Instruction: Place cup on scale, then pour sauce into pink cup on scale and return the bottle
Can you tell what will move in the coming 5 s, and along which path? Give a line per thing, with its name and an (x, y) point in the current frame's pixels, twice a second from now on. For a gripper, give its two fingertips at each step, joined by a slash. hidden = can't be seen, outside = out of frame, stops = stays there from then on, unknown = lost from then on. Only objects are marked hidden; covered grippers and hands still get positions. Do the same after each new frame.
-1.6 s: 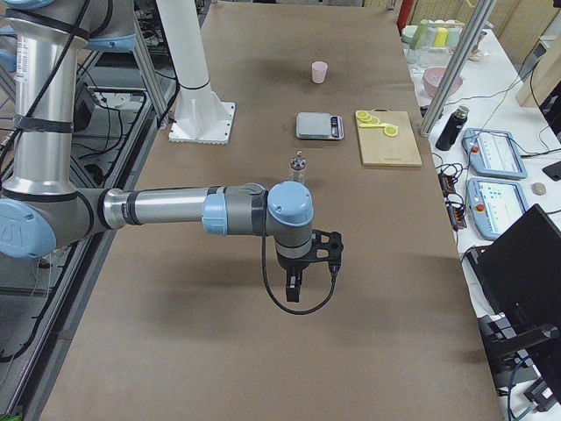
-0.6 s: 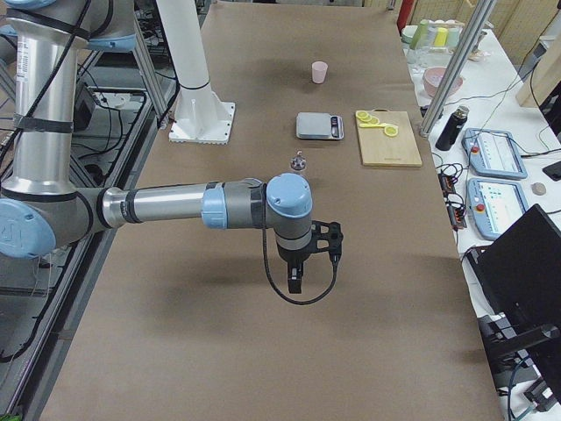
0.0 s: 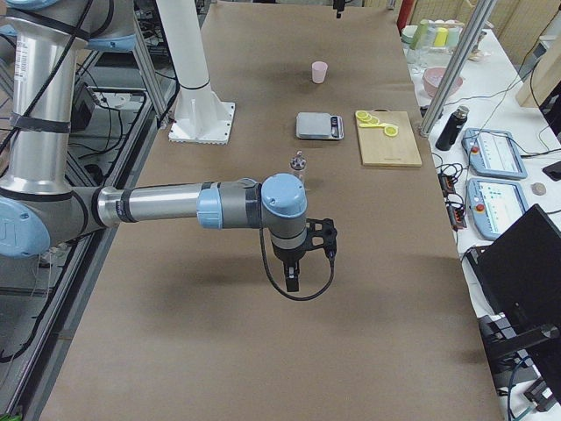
robot's left gripper: (332, 12)/(335, 20) (329, 28)/(334, 37) (323, 43)/(328, 52) (320, 49)/(325, 58) (317, 52)/(322, 60) (316, 55)/(320, 62) (315, 58)/(318, 65) (315, 60)/(318, 67) (314, 63)/(316, 69) stops
robot's right gripper: (291, 256)/(294, 287) (282, 249)/(291, 278) (278, 237)/(293, 263) (276, 232)/(293, 256) (281, 218)/(299, 239) (281, 213)/(297, 235) (285, 210)/(300, 231) (286, 200)/(302, 220) (288, 190)/(305, 208) (287, 183)/(304, 200) (286, 178)/(304, 193)

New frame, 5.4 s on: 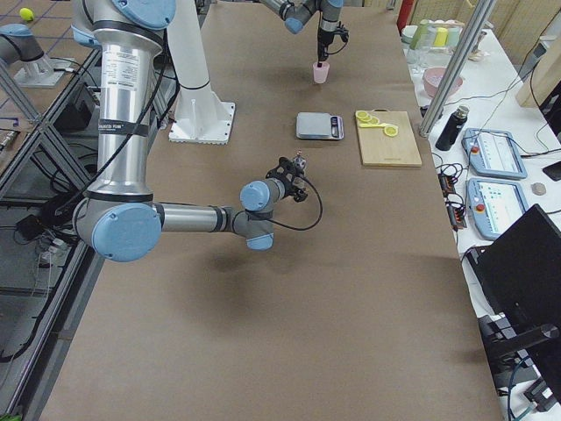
pink plastic cup: (321, 72) (325, 74) (329, 77) (333, 81) (329, 94) (327, 105) (327, 112) (323, 115) stops
clear glass sauce bottle: (297, 175) (297, 175) (297, 175) (297, 175) (297, 175) (297, 175) (297, 175) (299, 174) (304, 171) (308, 169) (313, 164)
robot's left gripper: (318, 67)/(318, 68) (321, 64)/(321, 64) (325, 66)/(325, 66) (326, 78)/(326, 78) (320, 91)/(320, 91) (321, 99)/(322, 99) (321, 106)/(321, 107) (316, 110)/(316, 110) (315, 111)/(316, 111) (313, 107)/(319, 114) (312, 93)/(322, 103)
robot's right gripper: (285, 176)/(303, 190) (283, 175)/(301, 188) (280, 179)/(298, 192) (282, 173)/(301, 186) (283, 170)/(302, 183) (286, 171)/(305, 184) (289, 168)/(308, 180) (291, 166)/(309, 178) (296, 168)/(309, 177) (301, 167)/(315, 176) (311, 155)/(324, 163)

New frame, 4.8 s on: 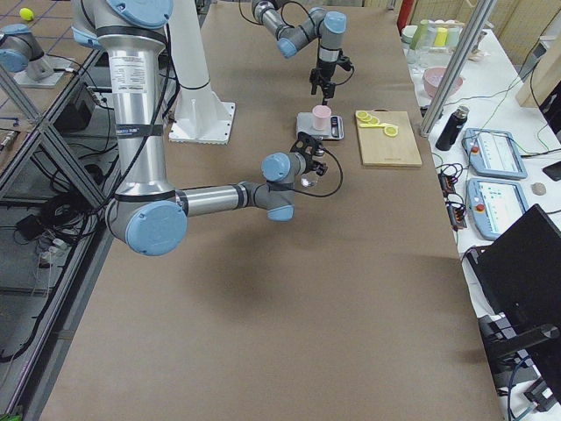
clear glass sauce bottle: (311, 167) (318, 160) (320, 148) (320, 141) (319, 135) (318, 132) (316, 134) (314, 135) (312, 134) stops
robot's left gripper: (312, 99)/(323, 109) (314, 77)/(321, 87) (322, 46)/(324, 56) (333, 22)/(333, 32) (337, 6)/(336, 17) outside/(336, 4) outside/(328, 5) outside/(319, 5) stops
robot's right gripper: (309, 159)/(322, 167) (315, 151)/(329, 158) (320, 142)/(333, 148) (316, 129)/(329, 134) (317, 124)/(329, 128) (316, 126)/(328, 129) (314, 129)/(326, 131) (313, 131)/(325, 133) (312, 129)/(324, 130) (308, 130)/(319, 130) (307, 132)/(319, 131)

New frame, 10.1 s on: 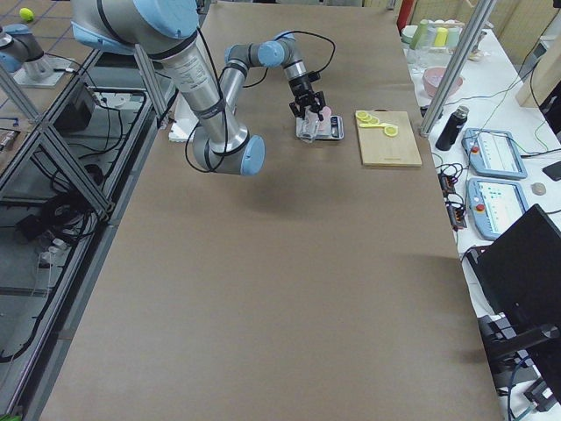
clear glass sauce bottle: (310, 125) (313, 121) (319, 128) (327, 137) (334, 146) (336, 164) (337, 178) (334, 184) (332, 196) (330, 206) (330, 217)
robot's right gripper: (307, 127)/(321, 123) (311, 122)/(324, 118) (318, 121)/(331, 119) (326, 128)/(340, 129) (330, 139)/(345, 142) (335, 158)/(349, 165) (336, 165)/(350, 175) (333, 171)/(347, 183) (330, 183)/(344, 195) (327, 199)/(340, 212) (328, 208)/(342, 220)

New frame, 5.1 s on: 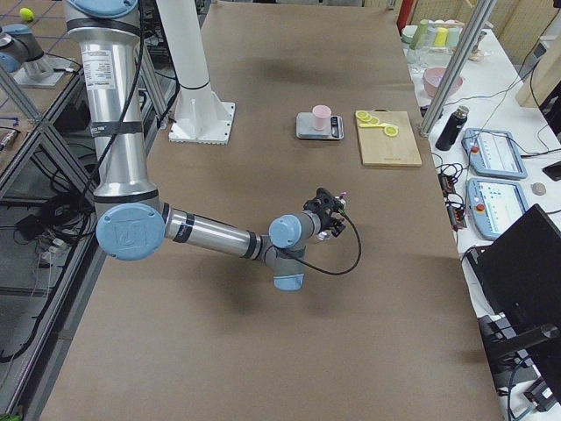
clear glass sauce bottle: (330, 219) (330, 217) (331, 215) (332, 213) (330, 211) (328, 209) (325, 207) stops
robot's right gripper: (329, 208)/(342, 220) (330, 210)/(344, 221) (331, 205)/(345, 216) (330, 202)/(344, 212) (329, 200)/(343, 210) (325, 198)/(339, 207) (322, 197)/(336, 205) (321, 196)/(335, 205) (319, 196)/(335, 206) (315, 196)/(336, 209) (311, 202)/(332, 215)

